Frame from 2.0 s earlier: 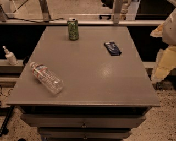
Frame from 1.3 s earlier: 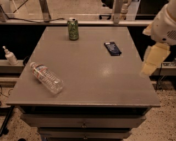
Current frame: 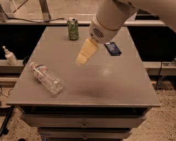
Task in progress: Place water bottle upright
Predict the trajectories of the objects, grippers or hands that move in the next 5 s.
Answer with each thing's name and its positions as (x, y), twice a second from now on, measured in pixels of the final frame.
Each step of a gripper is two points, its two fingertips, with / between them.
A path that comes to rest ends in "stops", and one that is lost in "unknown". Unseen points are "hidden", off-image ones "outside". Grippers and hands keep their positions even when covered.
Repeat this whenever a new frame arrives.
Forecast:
clear plastic water bottle: (47, 78) (47, 78) (47, 78) (47, 78) (47, 78) (47, 78) (47, 78) (48, 78) (51, 74) (52, 62) (56, 51)
robot gripper with yellow fingers: (78, 64)/(98, 30) (75, 63)/(95, 30) (63, 61)/(86, 31) (44, 63)/(75, 40) (30, 67)/(64, 48) (24, 73)/(59, 53) (18, 79)/(54, 59) (30, 77)/(50, 62) (39, 72)/(50, 61) (39, 60)/(51, 50) (42, 47)/(54, 38)

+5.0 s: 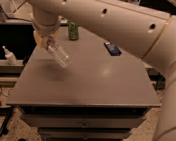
clear plastic water bottle: (56, 51) (60, 52) (56, 47) (53, 38) (51, 32) (50, 33) (54, 39) (56, 45) (57, 47) stops
robot gripper with yellow fingers: (42, 47)/(54, 38) (45, 46)/(56, 38) (42, 39)/(53, 32) (39, 29)/(52, 22) (39, 23)/(52, 17) (38, 24)/(51, 17) (44, 32)/(57, 24) (46, 38)/(58, 29) (48, 40)/(60, 32) stops

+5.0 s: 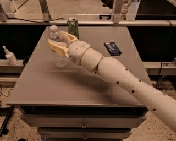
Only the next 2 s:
robot gripper with yellow fingers: (49, 41)/(61, 33) (47, 49)/(70, 34) (46, 57)/(79, 35) (56, 58)/(89, 35) (71, 61)/(104, 35)

